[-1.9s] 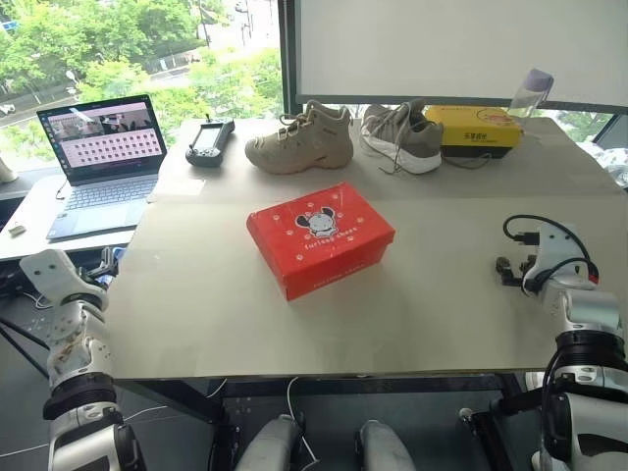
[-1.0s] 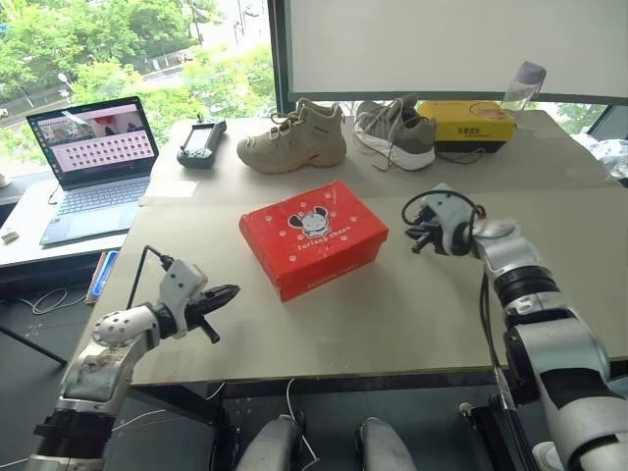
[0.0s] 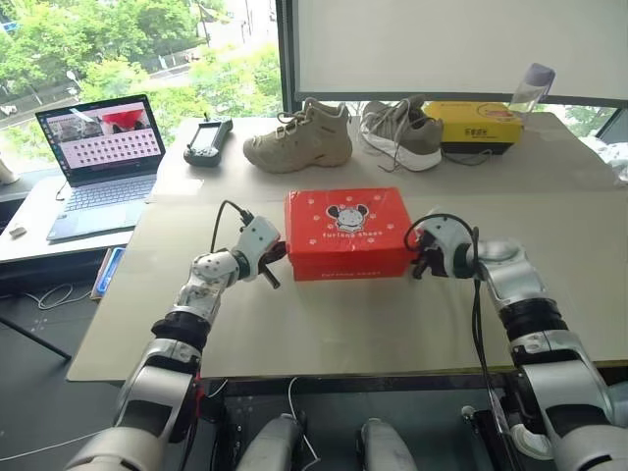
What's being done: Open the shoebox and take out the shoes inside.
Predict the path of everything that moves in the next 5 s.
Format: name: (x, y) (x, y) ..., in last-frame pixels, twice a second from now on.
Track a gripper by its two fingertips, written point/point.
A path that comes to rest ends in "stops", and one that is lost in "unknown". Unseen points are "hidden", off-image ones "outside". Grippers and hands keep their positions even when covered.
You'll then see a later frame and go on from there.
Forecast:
red shoebox: (350, 234) (356, 236) (356, 236) (356, 236) (356, 236) (347, 232) (343, 228) (343, 220) (341, 210) (339, 223) (339, 223)
left gripper: (289, 243)/(290, 247) (289, 242)/(289, 245) (233, 259)/(234, 262) (215, 284)/(216, 288) (233, 294)/(234, 298) (248, 297)/(249, 301) (247, 286)/(247, 289) (241, 278)/(241, 282) (234, 266)/(234, 270) (235, 234)/(237, 237) (228, 202)/(229, 206)
right gripper: (410, 241)/(410, 245) (421, 242)/(421, 246) (446, 279)/(447, 283) (384, 290)/(385, 294) (363, 284)/(364, 288) (352, 269)/(353, 273) (331, 238)/(332, 242) (342, 197)/(343, 201) (351, 155)/(352, 159) (380, 132)/(381, 136) (333, 197)/(334, 201)

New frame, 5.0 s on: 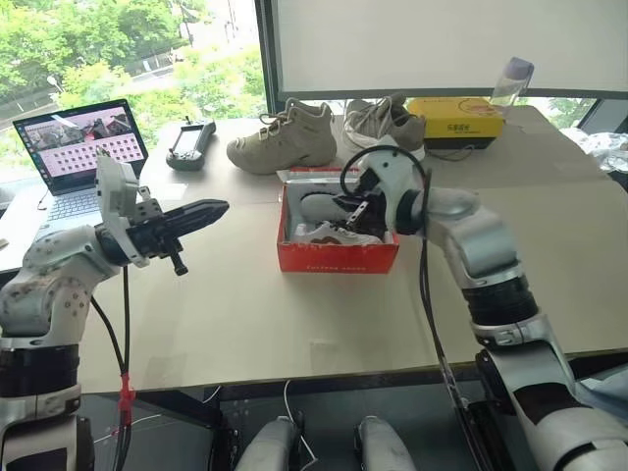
small white sneaker: (339, 236) (339, 236) (337, 236) (332, 239) (330, 241) (331, 237) (329, 199) (455, 143) (506, 204) (509, 224) (507, 226)
left gripper: (228, 202)/(229, 206) (232, 208)/(233, 212) (238, 212)/(239, 215) (240, 213)/(241, 217) (240, 213)/(241, 217) (241, 213)/(242, 217) (242, 211)/(243, 215) (246, 205)/(246, 209) (249, 202)/(250, 206) stops
right gripper: (333, 197)/(334, 201) (321, 207)/(322, 212) (328, 220)/(326, 236) (326, 229)/(323, 254) (321, 232)/(321, 256) (324, 236)/(321, 250) (329, 192)/(326, 201) (450, 137)/(448, 145) (488, 186)/(485, 196) (506, 182)/(495, 192) (513, 154)/(490, 165)

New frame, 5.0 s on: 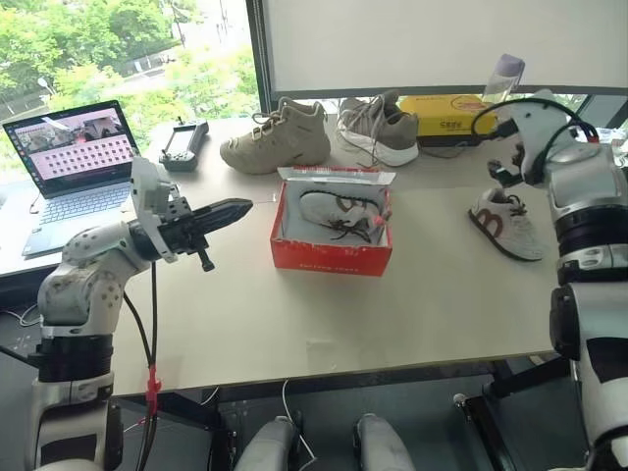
red shoebox: (335, 223) (335, 223) (335, 223) (332, 225) (331, 226) (332, 227) (339, 227) (339, 227) (339, 227) (339, 227) (350, 227)
small white sneaker: (507, 226) (507, 226) (507, 226) (507, 226) (507, 226) (507, 226) (508, 226) (514, 227) (515, 227) (519, 228) (527, 234)
small white sneaker: (341, 213) (341, 213) (341, 213) (339, 215) (336, 216) (346, 192) (419, 131) (478, 217) (482, 225) (482, 227) (493, 232)
left gripper: (251, 200)/(252, 204) (252, 203)/(253, 207) (253, 207)/(254, 211) (250, 206)/(251, 210) (249, 207)/(250, 211) (251, 207)/(252, 211) (254, 208)/(256, 212) (259, 211)/(261, 215) (260, 212)/(261, 216) (259, 212)/(260, 216) (243, 193)/(244, 197)
right gripper: (513, 154)/(490, 165) (424, 188)/(408, 202) (349, 213)/(339, 233) (343, 215)/(334, 230) (337, 215)/(333, 224) (353, 193)/(350, 201) (432, 152)/(430, 161) (482, 224)/(480, 233) (490, 228)/(487, 237) (510, 190)/(502, 200) (448, 178)/(446, 182)

